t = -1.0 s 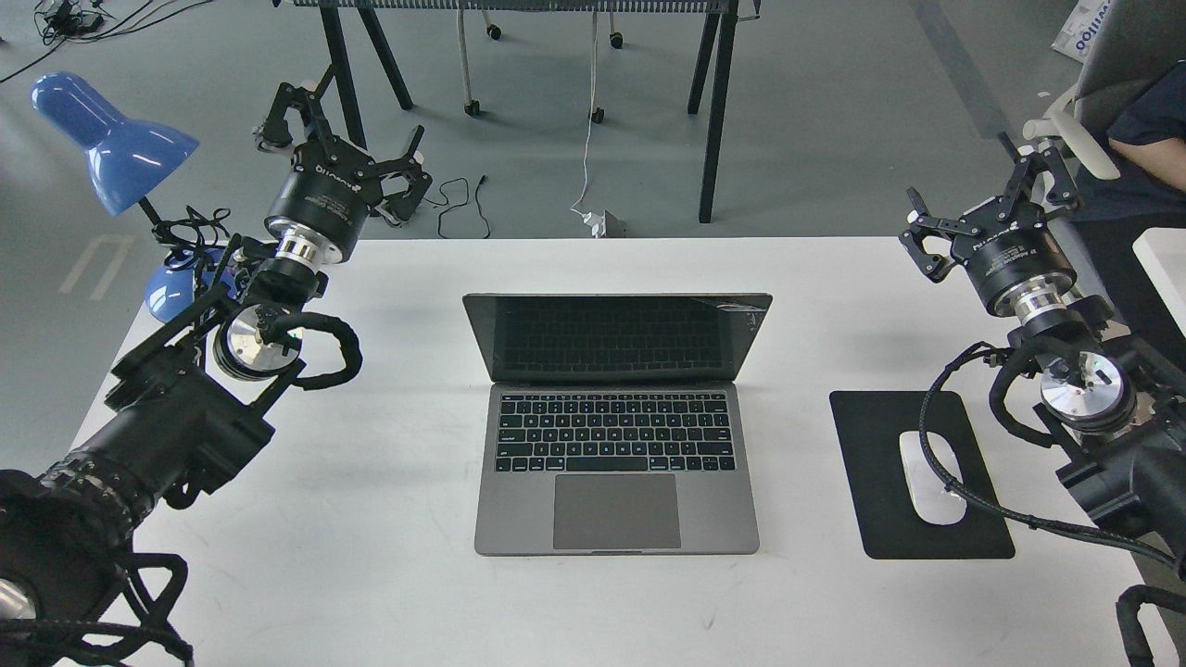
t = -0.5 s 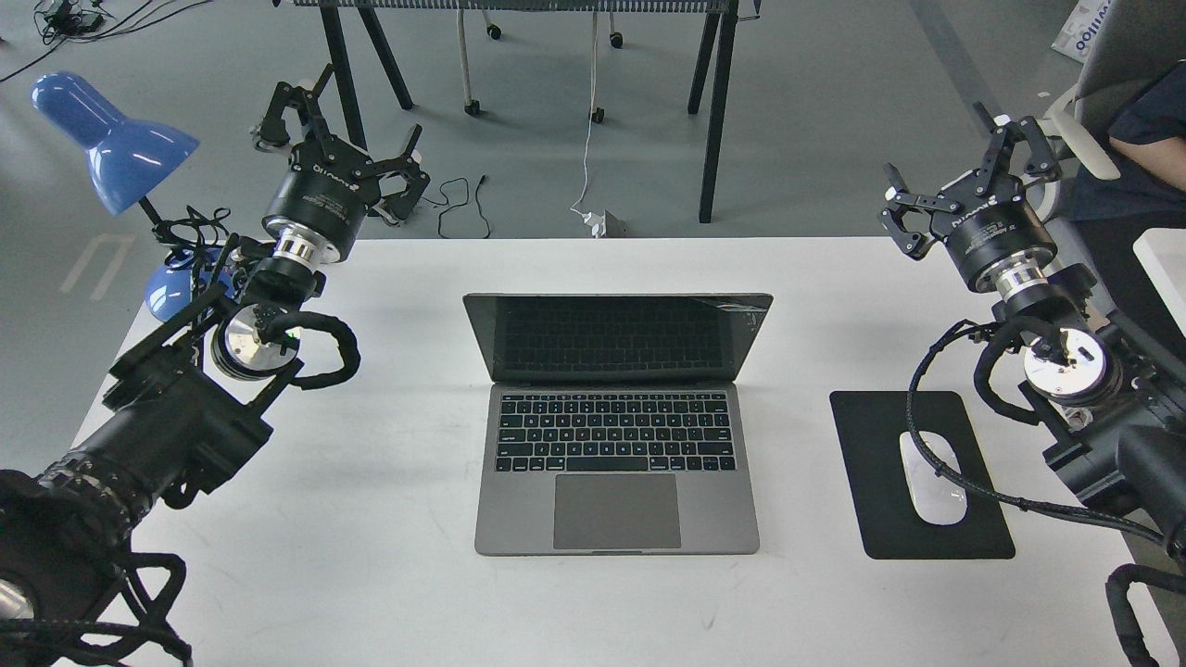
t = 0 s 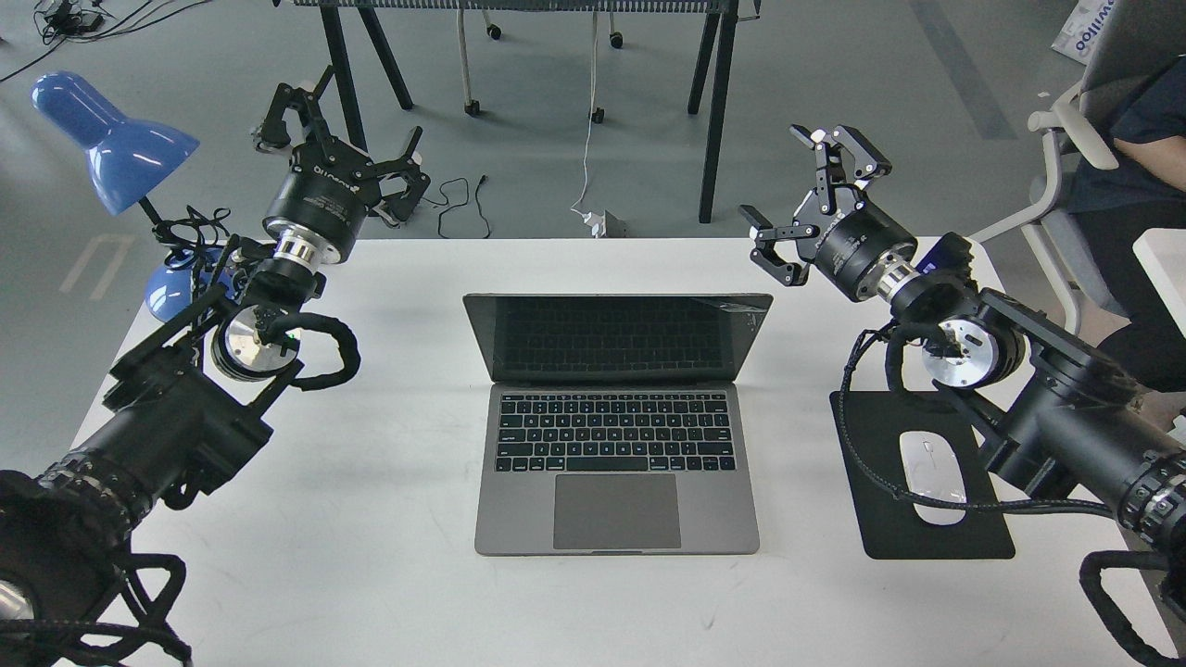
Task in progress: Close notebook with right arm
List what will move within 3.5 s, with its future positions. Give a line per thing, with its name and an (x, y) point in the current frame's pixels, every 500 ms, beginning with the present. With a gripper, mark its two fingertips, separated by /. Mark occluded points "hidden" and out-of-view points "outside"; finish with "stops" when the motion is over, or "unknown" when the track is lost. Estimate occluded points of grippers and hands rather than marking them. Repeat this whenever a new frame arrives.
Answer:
grey laptop: (617, 422) (617, 452) (617, 465) stops
robot's right gripper: (799, 130)/(752, 203) (732, 180)/(691, 256) (697, 289)/(682, 363) (650, 390)/(659, 454) (650, 416)/(663, 478) (653, 419)/(666, 481) (679, 288)/(669, 358) (913, 76)/(841, 152)

